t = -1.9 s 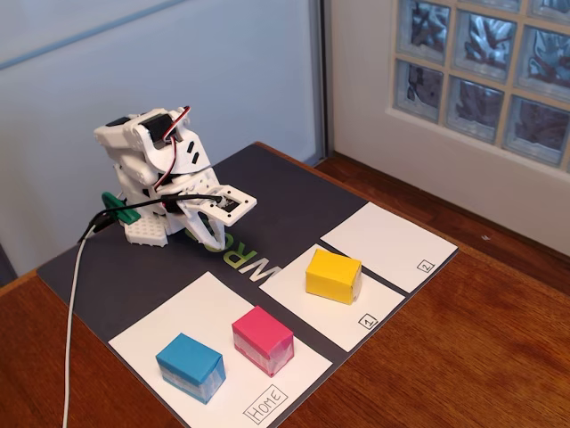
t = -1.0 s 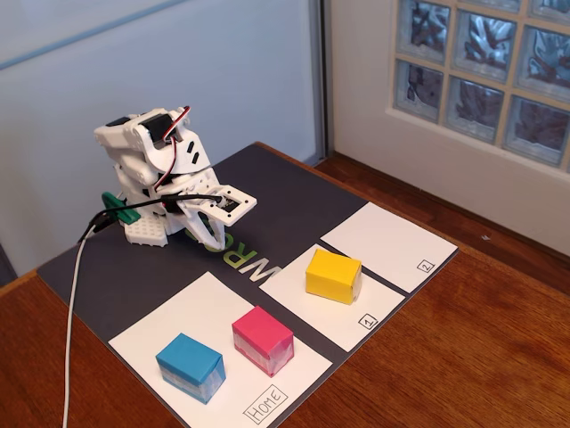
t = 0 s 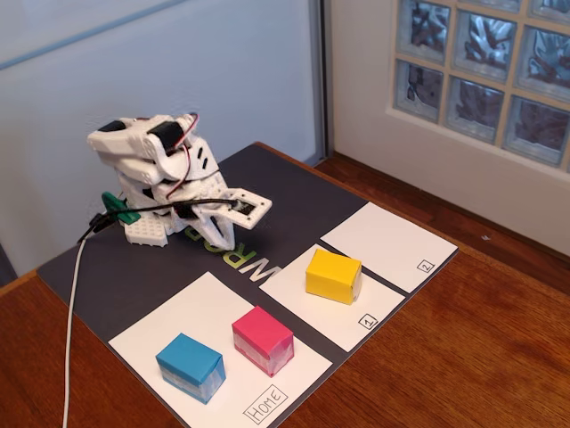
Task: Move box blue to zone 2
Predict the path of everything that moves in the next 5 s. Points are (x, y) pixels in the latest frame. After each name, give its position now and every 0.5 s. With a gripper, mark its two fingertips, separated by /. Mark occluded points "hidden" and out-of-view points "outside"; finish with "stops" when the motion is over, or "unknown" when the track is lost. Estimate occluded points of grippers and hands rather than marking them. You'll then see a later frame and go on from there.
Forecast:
gripper: (222, 250)/(222, 250) (220, 245)/(220, 245) (211, 245)/(211, 245) (176, 291)/(176, 291) (182, 322)/(163, 342) (200, 317)/(168, 352) (199, 306)/(170, 343) (194, 323)/(166, 358) (193, 331)/(150, 376) (202, 334)/(153, 385) (212, 346)/(167, 395)

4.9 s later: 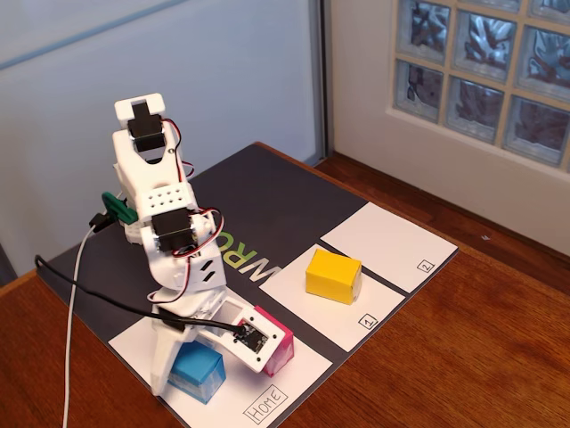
blue box: (193, 368) (202, 356) (200, 347) (160, 286) (247, 228) (311, 185) (341, 168) (345, 177) (346, 197) (358, 211) (370, 225)
gripper: (211, 346)/(163, 396) (214, 351)/(190, 377) (210, 340)/(191, 361) (172, 287)/(147, 305) (253, 232)/(234, 249) (324, 178)/(316, 195) (337, 173)/(332, 189) (339, 177)/(333, 193) (339, 199)/(327, 212) (356, 208)/(345, 223) (377, 221)/(366, 237)

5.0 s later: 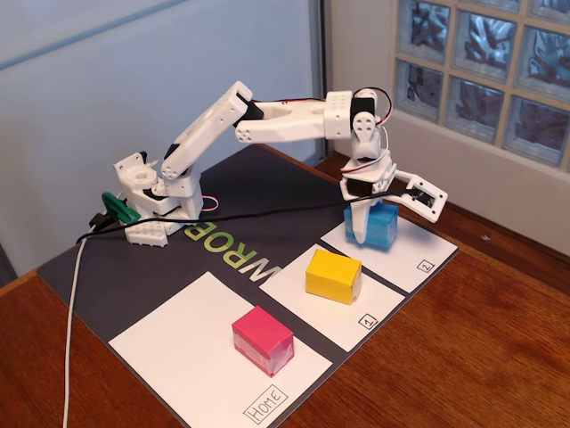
blue box: (370, 225) (377, 227) (382, 225) (385, 224) (386, 228) (386, 232) stops
gripper: (377, 221)/(366, 237) (382, 224)/(373, 240) (386, 226)/(377, 242) (389, 228)/(380, 244) (390, 227)/(377, 257) (398, 217)/(381, 255) (402, 182)/(388, 220) (370, 177)/(358, 205) (307, 195)/(298, 207) (246, 214)/(246, 214) (206, 225)/(206, 225)

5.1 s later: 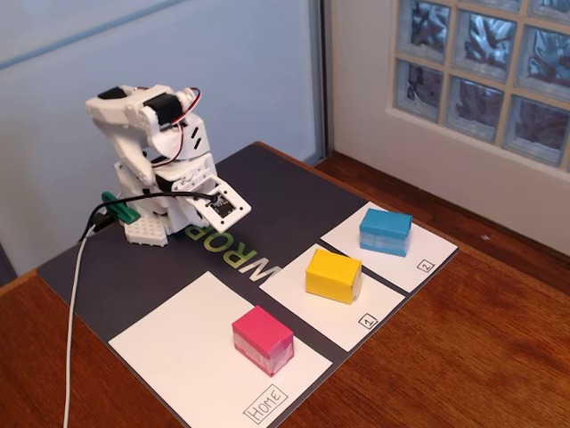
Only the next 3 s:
gripper: (206, 228)/(206, 228) (212, 246)/(212, 246) (213, 256)/(213, 256) (217, 253)/(217, 253) stops

